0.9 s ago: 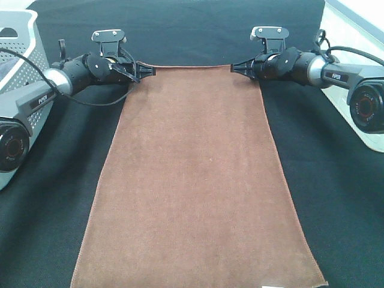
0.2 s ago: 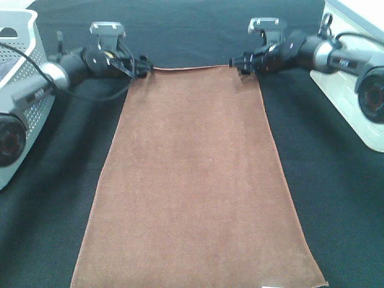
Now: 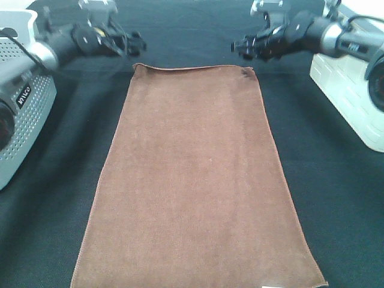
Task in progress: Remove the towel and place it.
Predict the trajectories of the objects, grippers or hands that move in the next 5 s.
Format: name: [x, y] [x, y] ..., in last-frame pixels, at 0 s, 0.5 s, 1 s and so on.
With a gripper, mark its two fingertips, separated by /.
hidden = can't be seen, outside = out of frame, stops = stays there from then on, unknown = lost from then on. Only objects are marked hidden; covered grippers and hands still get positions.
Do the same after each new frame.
left gripper: [137, 54]/[128, 55] [123, 20]/[114, 20] outside outside outside outside outside outside outside outside outside
right gripper: [244, 58]/[252, 59] [245, 20]/[254, 21] outside outside outside outside outside outside outside outside outside

